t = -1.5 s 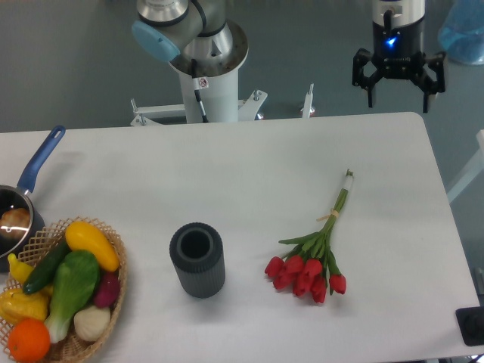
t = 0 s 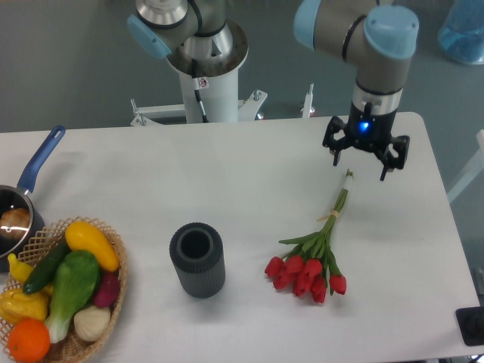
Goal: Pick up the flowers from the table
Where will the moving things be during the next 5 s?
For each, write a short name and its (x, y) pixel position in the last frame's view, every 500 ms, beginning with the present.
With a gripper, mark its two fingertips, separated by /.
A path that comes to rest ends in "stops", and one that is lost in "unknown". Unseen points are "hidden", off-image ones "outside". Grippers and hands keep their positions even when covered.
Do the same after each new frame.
gripper: (379, 179)/(336, 165) (362, 203)/(322, 186) (348, 225)/(311, 206) (344, 239)/(308, 219) (350, 248)/(314, 227) (343, 254)/(307, 233) (338, 258)/(303, 236) (335, 258)/(301, 236) (333, 263)/(303, 245) (326, 261)/(309, 251) (325, 260)/(311, 252)

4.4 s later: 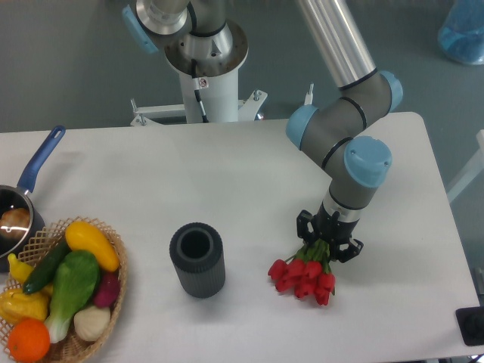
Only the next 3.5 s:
bunch of red tulips: (313, 254) (313, 254) (316, 252) (327, 247) (337, 244) (349, 234) (361, 222) (368, 216)
gripper: (328, 262)/(307, 250) (325, 260)/(310, 252) (330, 258)/(315, 250) (345, 249)/(328, 241) (359, 248)/(338, 241) (368, 238)/(345, 232) (386, 217)/(362, 213) unknown

